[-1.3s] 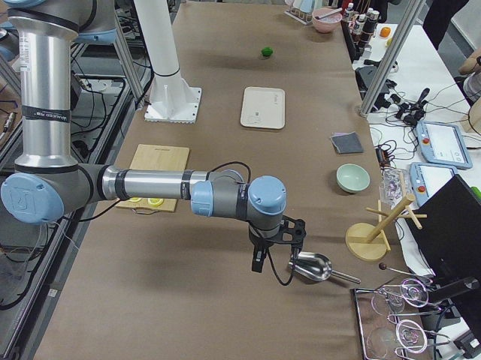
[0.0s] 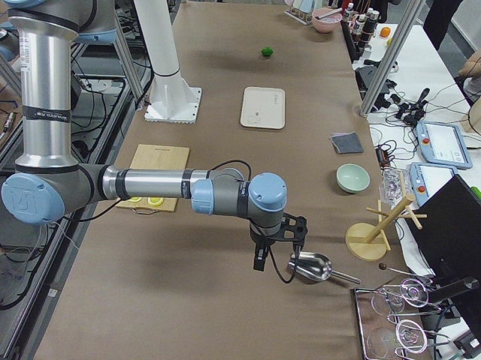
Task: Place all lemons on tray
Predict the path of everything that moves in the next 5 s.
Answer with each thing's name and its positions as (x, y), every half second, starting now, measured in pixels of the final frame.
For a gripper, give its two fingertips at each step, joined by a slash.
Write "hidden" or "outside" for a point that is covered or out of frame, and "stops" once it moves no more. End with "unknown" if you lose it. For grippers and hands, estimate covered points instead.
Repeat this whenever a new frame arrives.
yellow lemon: hidden hidden hidden hidden (260, 188) (260, 188) (260, 188) (260, 186) (261, 183) (269, 163) (281, 134)
green lime: (267, 52) (267, 52) (267, 52) (267, 52) (267, 52) (267, 52) (267, 51) (269, 42) (271, 32) (274, 34) (276, 42)
left gripper: (258, 271)/(259, 265) (268, 254)/(270, 249) (272, 235)/(273, 229) (275, 215)/(276, 209) (279, 196)/(279, 189) (274, 196)/(274, 187) (269, 197)/(269, 187) (266, 195)/(266, 184) (263, 193)/(264, 182) (270, 172)/(271, 161) (281, 142)/(282, 133)
right gripper: outside outside outside outside (272, 47)/(271, 42) (271, 51)/(270, 46) (269, 54)/(268, 48) (271, 44)/(270, 39) (272, 35)/(272, 29) (274, 37)/(274, 31) (277, 44)/(277, 38)

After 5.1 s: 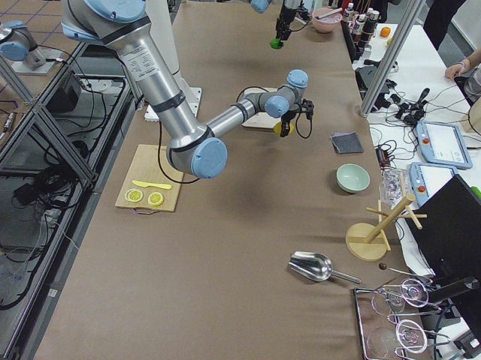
yellow lemon: (283, 128) (279, 119) (272, 112) (266, 110) hidden hidden hidden hidden (265, 114) stops
green lime: (277, 43) (275, 58) (274, 67) hidden hidden (271, 91) stops
left gripper: (283, 137)/(284, 128) (278, 127)/(279, 118) (271, 120)/(272, 111) (268, 122)/(270, 113) (280, 133)/(282, 125) (292, 144)/(294, 136) (299, 172)/(300, 164) (286, 216)/(287, 209) (278, 245)/(279, 239) (276, 258)/(277, 253) (273, 262)/(274, 257)
right gripper: (277, 46)/(277, 40) (275, 61)/(275, 54) (274, 73)/(274, 66) (273, 80)/(273, 74) (274, 85)/(274, 78) (275, 90)/(274, 83) (281, 83)/(281, 77) (278, 59)/(277, 54) (274, 37)/(274, 32) (269, 16)/(269, 12) outside

